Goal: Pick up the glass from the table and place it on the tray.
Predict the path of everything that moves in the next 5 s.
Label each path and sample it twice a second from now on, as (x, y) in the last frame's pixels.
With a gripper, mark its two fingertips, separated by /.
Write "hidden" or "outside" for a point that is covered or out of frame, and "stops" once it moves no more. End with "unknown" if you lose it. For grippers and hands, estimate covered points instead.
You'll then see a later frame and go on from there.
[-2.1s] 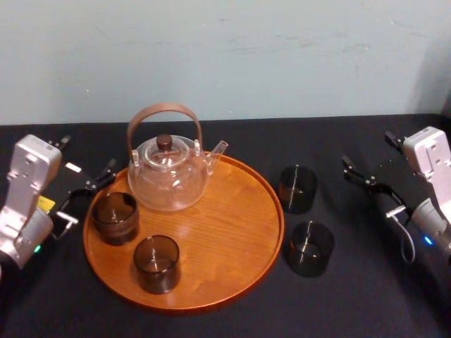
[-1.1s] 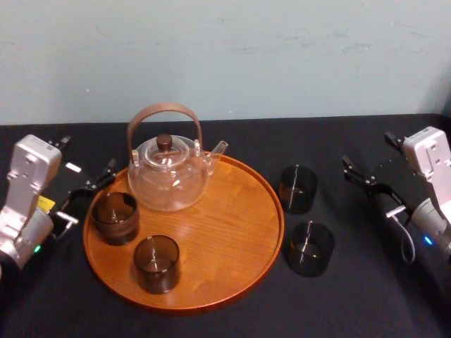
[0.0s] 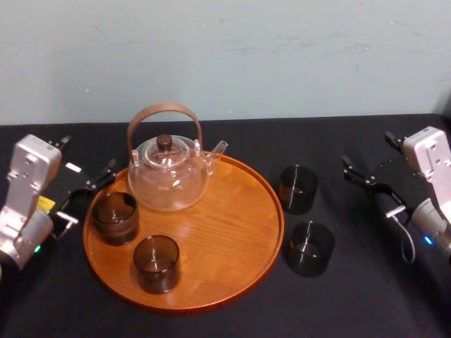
robot's right gripper: (347, 155)/(387, 134) (349, 165)/(389, 144) (354, 192)/(390, 167) (350, 221)/(382, 194) (340, 251)/(369, 221) (326, 267)/(353, 235) (309, 264)/(334, 231) (301, 262)/(326, 230) (294, 256)/(319, 225) stops

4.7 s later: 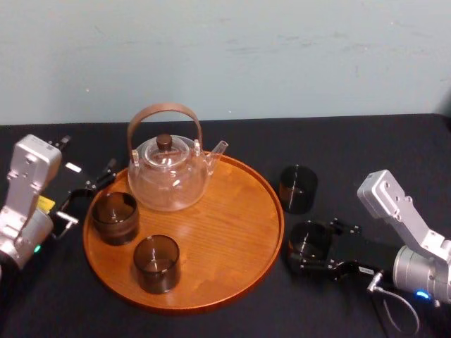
smoky glass cup: (309, 249) (310, 249) (302, 239) (289, 224) (276, 208) (262, 210) (248, 224) (235, 237) (232, 244) (231, 249) (231, 249)
robot's right gripper: (293, 253)/(317, 225) (294, 253)/(316, 225) (296, 242)/(319, 214) (290, 217)/(313, 187) (263, 210)/(283, 178) (241, 213)/(260, 180) (226, 236)/(243, 201) (219, 248)/(235, 213) (217, 254)/(233, 219) (217, 258)/(233, 224) (217, 259)/(233, 224)

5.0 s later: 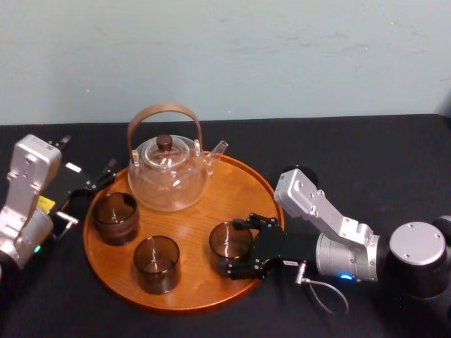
robot's right gripper: (217, 259)/(233, 224) (217, 261)/(234, 223) (220, 259)/(237, 221) (242, 259)/(261, 222) (265, 260)/(282, 222) (299, 235)/(320, 201) (317, 212)/(345, 186) (311, 205)/(339, 181) (302, 197)/(329, 175) (294, 194)/(321, 173) (286, 188)/(313, 167)

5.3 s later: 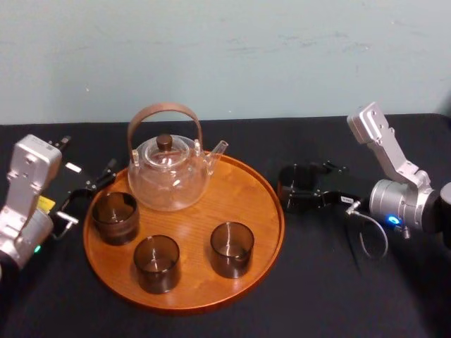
smoky glass cup: (297, 189) (296, 189) (296, 189) (295, 189) (296, 184) (287, 180) (271, 178) (256, 176) (246, 181) (243, 188) (244, 191)
robot's right gripper: (284, 187)/(311, 166) (282, 189)/(308, 168) (281, 191)/(307, 170) (283, 189)/(306, 171) (284, 186)/(308, 168) (286, 175)/(310, 155) (270, 169)/(292, 145) (246, 174)/(266, 149) (232, 185)/(251, 160) (232, 193)/(250, 168) (231, 193)/(250, 169)

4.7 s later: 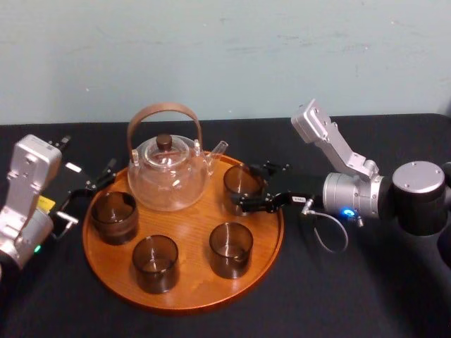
robot's right gripper: (231, 194)/(250, 169) (231, 193)/(250, 169) (232, 196)/(251, 172) (233, 197)/(252, 172) (232, 198)/(253, 171) (238, 199)/(258, 172) (264, 203)/(284, 174) (296, 180)/(321, 154) (317, 158)/(350, 138) (322, 166)/(356, 148) (322, 166)/(356, 148)

